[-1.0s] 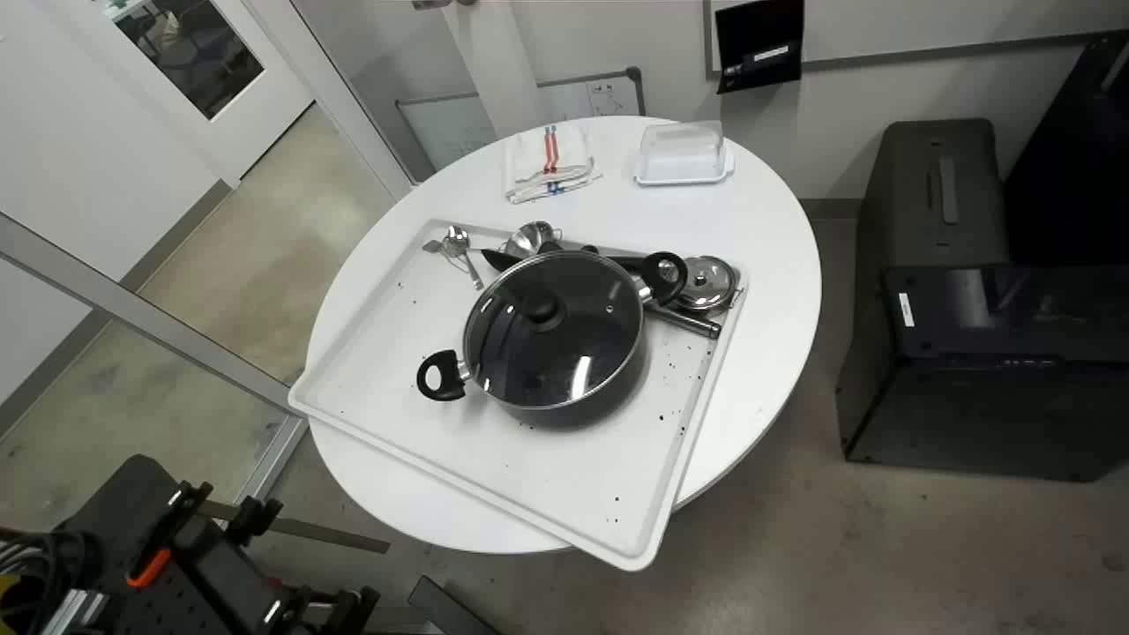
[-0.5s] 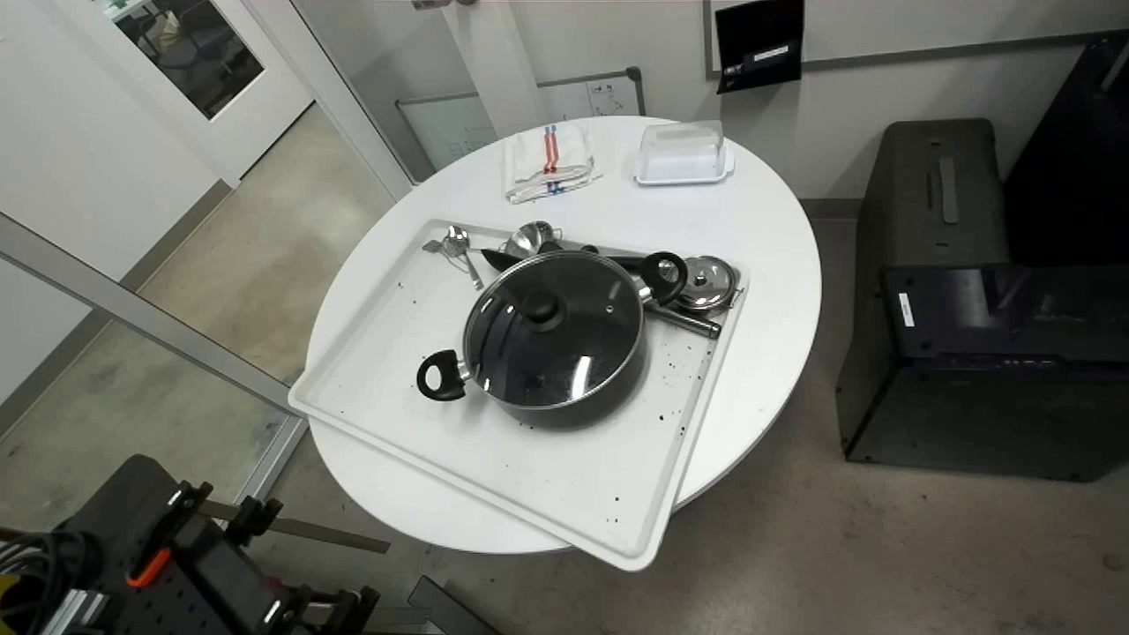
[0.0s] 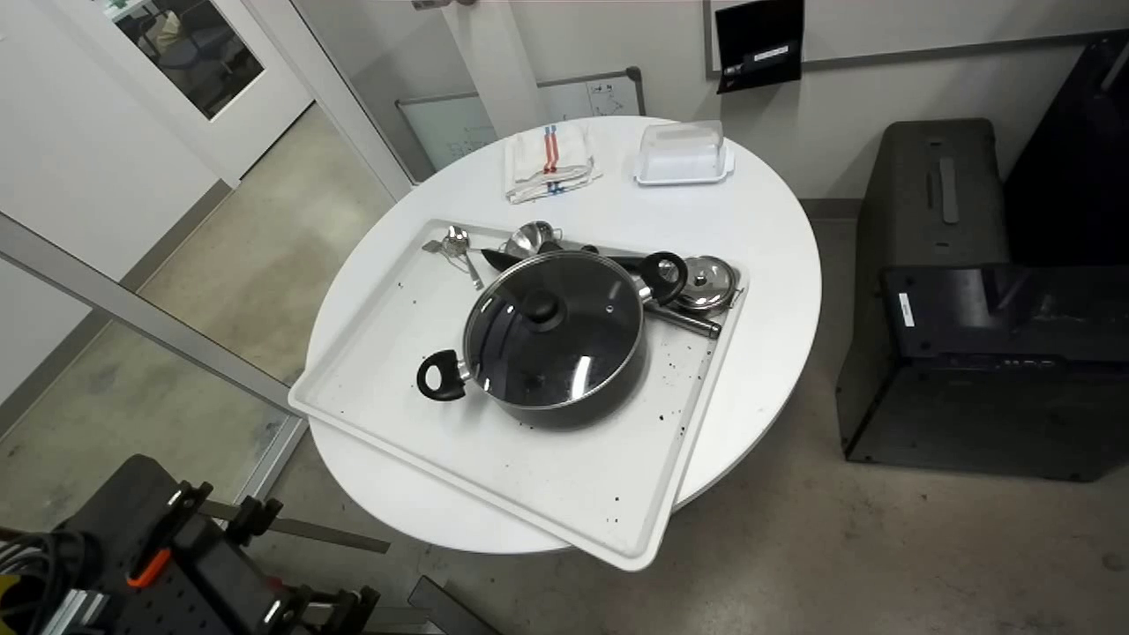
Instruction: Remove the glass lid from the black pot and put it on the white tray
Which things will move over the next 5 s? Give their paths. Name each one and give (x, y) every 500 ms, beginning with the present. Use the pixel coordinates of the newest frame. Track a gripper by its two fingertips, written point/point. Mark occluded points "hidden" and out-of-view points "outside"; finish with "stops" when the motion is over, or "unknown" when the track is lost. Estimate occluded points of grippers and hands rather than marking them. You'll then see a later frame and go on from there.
gripper: outside (88, 35)/(34, 45) (255, 108)/(207, 99) (385, 175)/(344, 153) (494, 224)/(456, 194) (544, 272)/(507, 242) (564, 295)/(526, 266) (573, 312)/(532, 287) (569, 318)/(527, 295) (565, 322)/(529, 303) (559, 313)/(536, 301)

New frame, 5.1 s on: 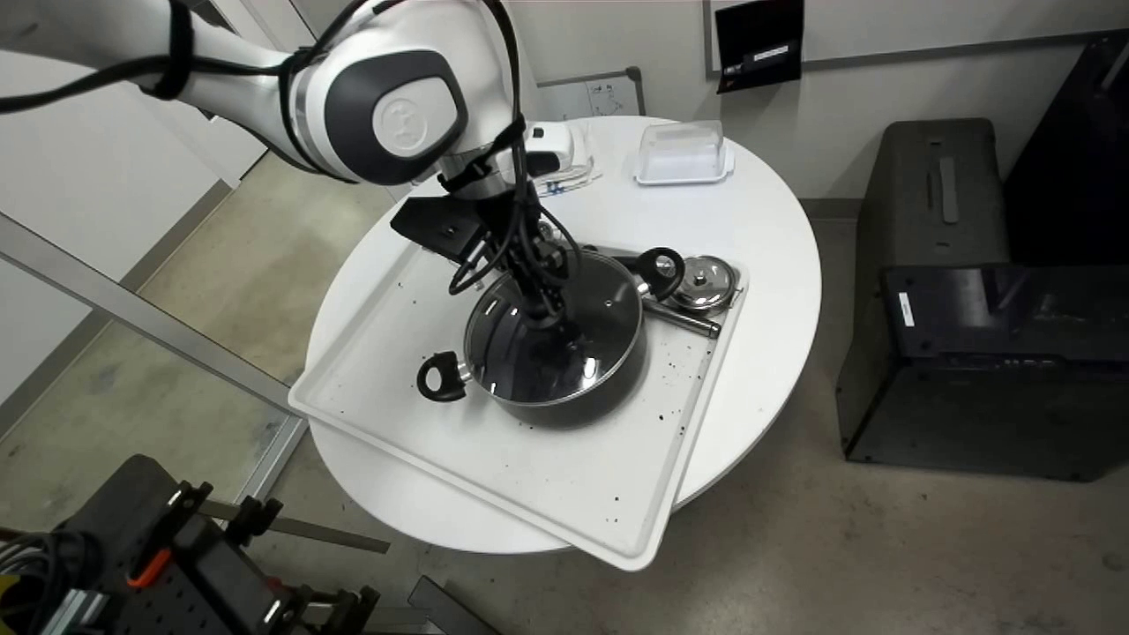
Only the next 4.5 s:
glass lid with black knob: (554, 325) (551, 320) (547, 316) (501, 294) (444, 280) (401, 282) (395, 298) (400, 314) (411, 334) (416, 347)
gripper: (559, 313)/(536, 301) (563, 318)/(539, 306) (559, 301)/(532, 291) (512, 274)/(486, 266) (450, 260)/(426, 258) (403, 259)/(381, 262) (393, 276)/(373, 279) (398, 292)/(378, 296) (414, 318)/(394, 320) (416, 329)/(396, 331)

